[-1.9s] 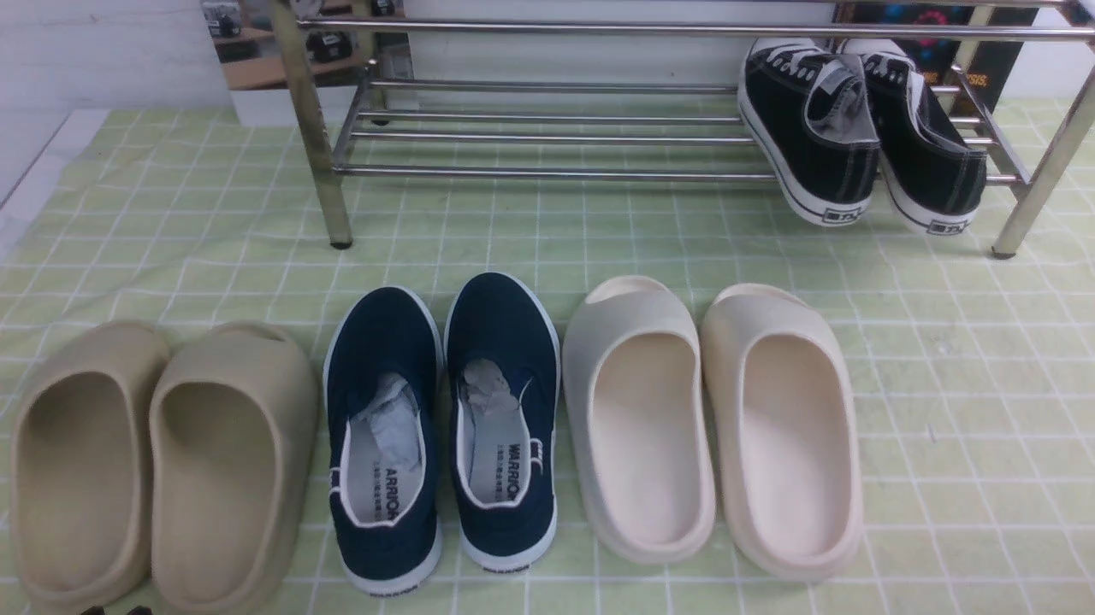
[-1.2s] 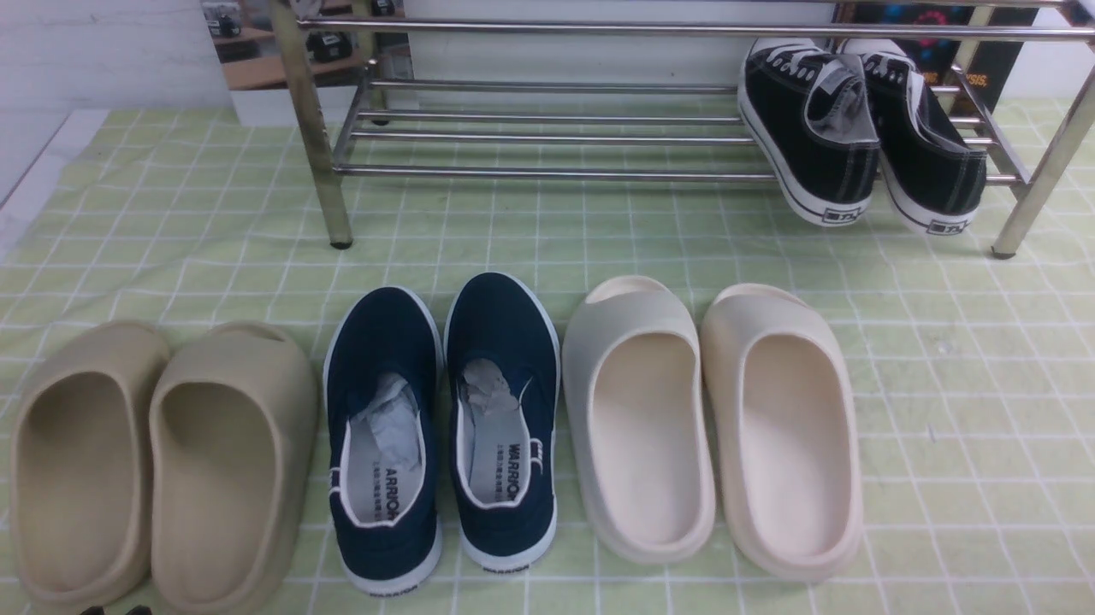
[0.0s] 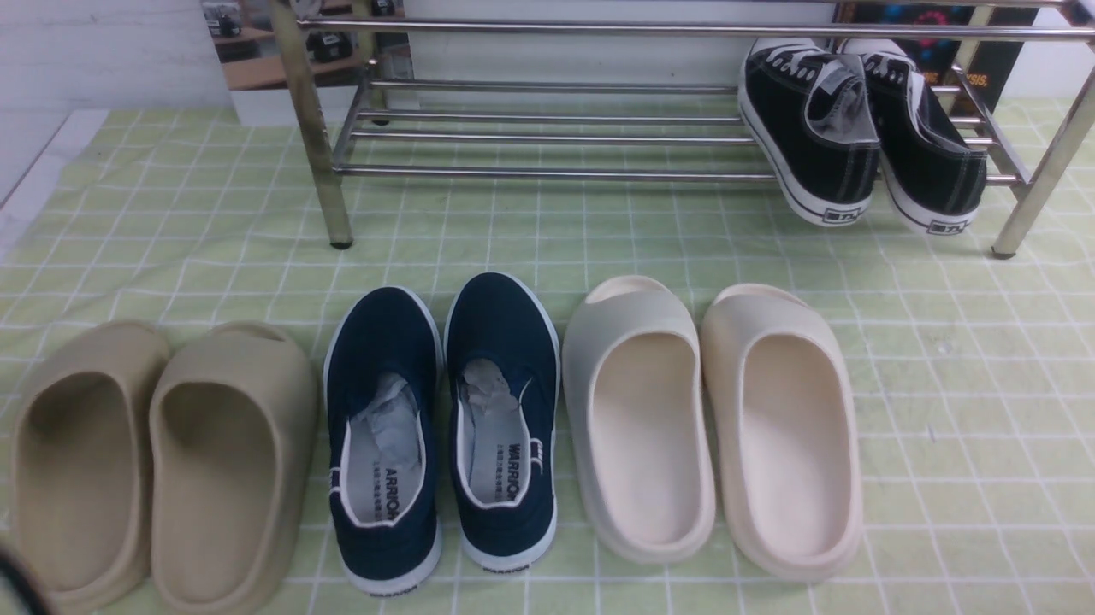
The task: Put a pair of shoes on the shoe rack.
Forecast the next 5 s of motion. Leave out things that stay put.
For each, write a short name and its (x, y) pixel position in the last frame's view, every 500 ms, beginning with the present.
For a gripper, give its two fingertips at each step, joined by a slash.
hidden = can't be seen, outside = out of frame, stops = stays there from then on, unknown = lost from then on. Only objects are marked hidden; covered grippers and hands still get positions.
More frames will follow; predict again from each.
navy slip-on shoe: (383, 441) (383, 441) (381, 439) (355, 410) (377, 290) (489, 167) (484, 137) (479, 123) stops
navy slip-on shoe: (501, 420) (501, 420) (501, 420) (501, 420) (501, 420) (501, 420) (501, 420) (501, 420) (501, 420) (501, 420) (519, 378)
robot's left gripper: outside (316, 400)/(317, 400) (360, 433)/(415, 425) (367, 426)/(370, 425) (353, 234)/(358, 234) (483, 124)/(487, 124) (469, 100)/(472, 100) (448, 83)/(482, 79) (413, 116)/(469, 118) (447, 434)/(496, 420) (481, 428)/(482, 428)

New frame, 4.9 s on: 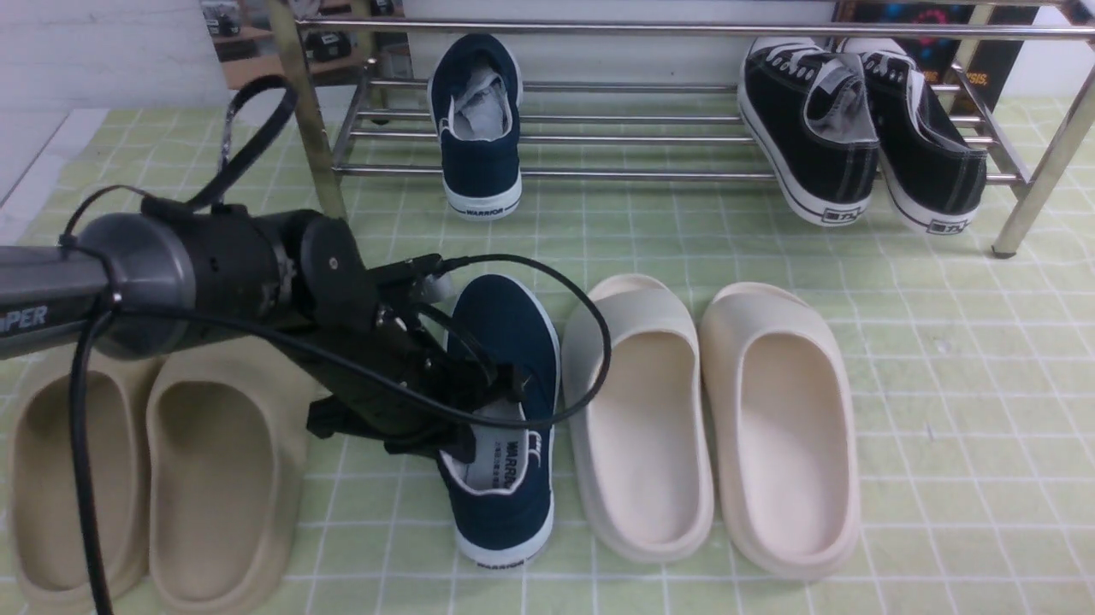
navy slip-on shoe: (501, 420) (568, 260) (579, 211) (591, 161) (595, 142) stops
robot's left gripper: (480, 448)/(483, 447) (540, 278)/(541, 277) (592, 154)/(593, 153) (581, 143)/(589, 140) (563, 105)/(596, 96) outside (282, 307)/(282, 307) (242, 519)/(242, 519) (178, 577)/(178, 577) outside outside

